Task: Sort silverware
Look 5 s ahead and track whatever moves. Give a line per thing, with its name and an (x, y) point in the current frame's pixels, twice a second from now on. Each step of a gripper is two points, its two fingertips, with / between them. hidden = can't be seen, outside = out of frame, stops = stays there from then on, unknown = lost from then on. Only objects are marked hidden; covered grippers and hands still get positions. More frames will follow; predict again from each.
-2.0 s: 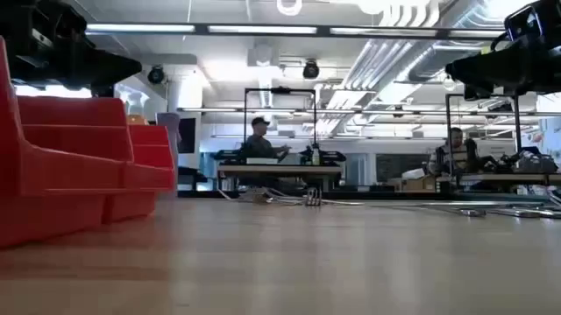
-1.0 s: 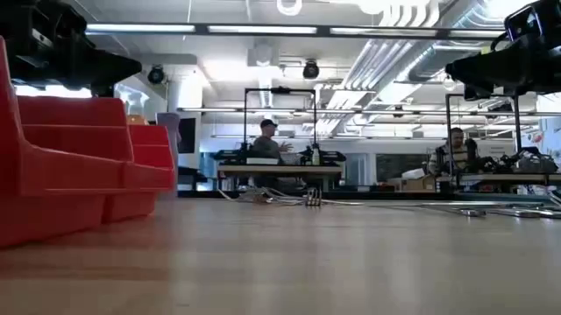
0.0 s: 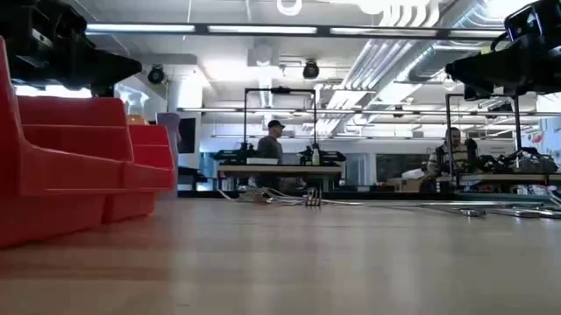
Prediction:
silver fork: (305, 199) (305, 199) (305, 199) (305, 199) (305, 199) (305, 199) (305, 199) (307, 196) (301, 170) (218, 113) (136, 57)
silver fork: (313, 198) (313, 198) (313, 198) (313, 198) (313, 198) (310, 198) (308, 198) (311, 198) (323, 199) (327, 199) (331, 199)
left gripper: (141, 65)/(139, 70) (141, 65)/(139, 70) (141, 65)/(139, 70) (141, 65)/(139, 70) (141, 65)/(139, 70) (141, 65)/(139, 70) (141, 65)/(139, 70) (141, 65)/(139, 70) (141, 62)/(138, 67) (140, 47)/(137, 53) (139, 32)/(136, 38)
right gripper: (445, 67)/(449, 73) (447, 36)/(453, 42) (437, 22)/(444, 29) (380, 80)/(386, 84) (323, 137)/(328, 140) (309, 175)/(315, 174) (307, 202)/(313, 198) (309, 200)/(313, 198) (300, 172)/(304, 170) (223, 116)/(228, 117) (146, 60)/(152, 63)

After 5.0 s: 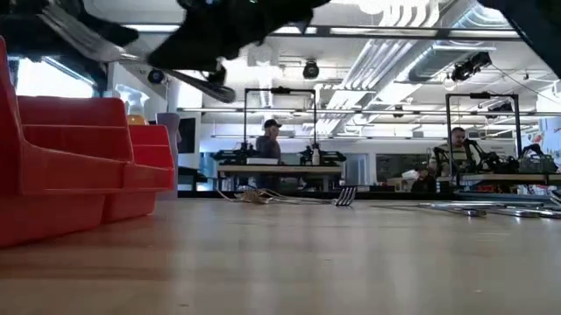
silver fork: (136, 57) (118, 157) (110, 164) hidden hidden hidden hidden hidden hidden hidden hidden
silver fork: (284, 199) (284, 199) (284, 199) (284, 199) (284, 199) (284, 199) (290, 199) (298, 199) stops
left gripper: (139, 32)/(136, 38) (135, 40)/(133, 46) (135, 40)/(133, 46) (135, 43)/(133, 49) (135, 44)/(133, 50) (135, 44)/(133, 50) (134, 45)/(132, 51) (135, 44)/(133, 50) (135, 44)/(133, 50) (135, 44)/(133, 50) (134, 49)/(132, 56)
right gripper: (146, 60)/(152, 63) (68, 89)/(81, 89) (167, 85)/(174, 82) (263, 159)/(269, 157) (285, 187)/(292, 185) (290, 198)/(296, 195) (300, 198)/(306, 196) (326, 192)/(333, 190) (354, 188)/(361, 186) (355, 190)/(363, 187) (345, 196)/(355, 196)

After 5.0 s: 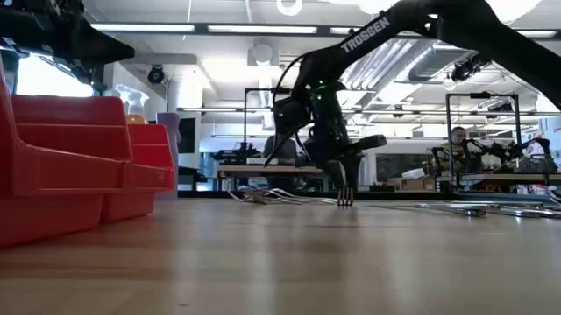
silver fork: (342, 198) (342, 198) (339, 197) (336, 197) (335, 198) (333, 199) (333, 199) (328, 182) (222, 94) (119, 48) (97, 74)
left gripper: (134, 49)/(132, 56) (134, 50)/(132, 57) (134, 50)/(132, 57) (134, 50)/(132, 57) (134, 50)/(132, 57) (134, 51)/(132, 58) (134, 51)/(132, 58) (134, 50)/(132, 57) (133, 43)/(131, 49) (132, 38)/(131, 44) (132, 38)/(131, 44)
right gripper: (345, 196)/(355, 196) (337, 190)/(350, 190) (339, 196)/(348, 196) (338, 199)/(344, 199) (329, 194)/(334, 193) (319, 188)/(324, 186) (328, 201)/(333, 200) (316, 185)/(321, 185) (211, 79)/(218, 80) (108, 21)/(116, 23) (83, 79)/(91, 81)

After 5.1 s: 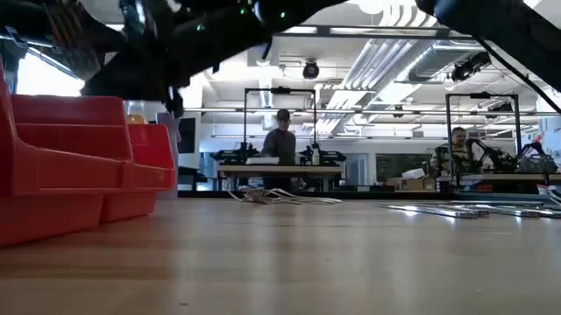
silver fork: (298, 198) (298, 198) (298, 198) (298, 198) (298, 198) (298, 198) (285, 188) (218, 140) (152, 93) (98, 61) (92, 90)
right gripper: (81, 91)/(88, 93) (55, 87)/(77, 93) (203, 76)/(209, 74) (276, 162)/(281, 160) (296, 185)/(302, 183) (303, 195)/(310, 193) (295, 193)/(301, 192) (223, 149)/(230, 149) (151, 105)/(159, 107) (96, 78)/(104, 81) (98, 97)/(109, 101)

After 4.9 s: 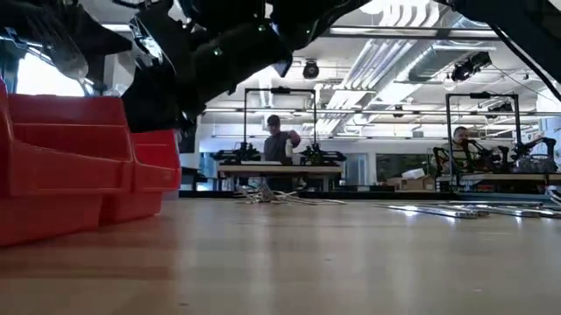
silver fork: (307, 199) (307, 199) (307, 199) (307, 199) (282, 171) (242, 123) (201, 75) (92, 63) hidden hidden hidden
red plastic bin: (101, 165) (105, 164) (105, 164) (105, 164) (105, 164) (105, 164) (105, 164) (105, 164) (110, 164) stops
right gripper: (103, 108)/(113, 112) (77, 51)/(95, 58) (249, 113)/(255, 108) (286, 174)/(293, 171) (275, 170)/(282, 168) (231, 123)/(238, 122) (188, 76)/(194, 75) (77, 61)/(85, 64) (91, 91)/(104, 96) (121, 47)/(133, 58) (211, 86)/(221, 96)

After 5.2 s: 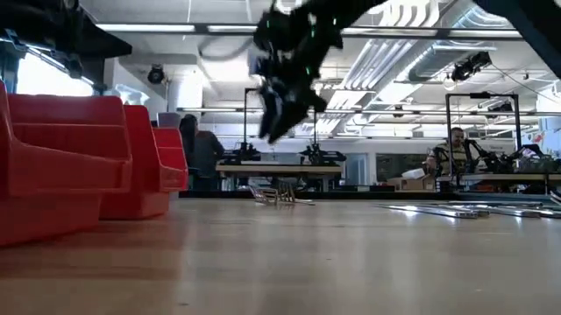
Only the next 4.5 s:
silver fork: (288, 195) (288, 195) (299, 196) (343, 199) (350, 199) (353, 198) (348, 196) (313, 174) (231, 101) (147, 74)
right gripper: (260, 138)/(270, 144) (277, 192)/(293, 192) (289, 200)/(297, 198) (319, 198)/(324, 197) (337, 188)/(348, 187) (337, 194)/(357, 194) (334, 201)/(348, 201) (309, 179)/(315, 179) (226, 98)/(231, 98) (140, 77)/(147, 83)

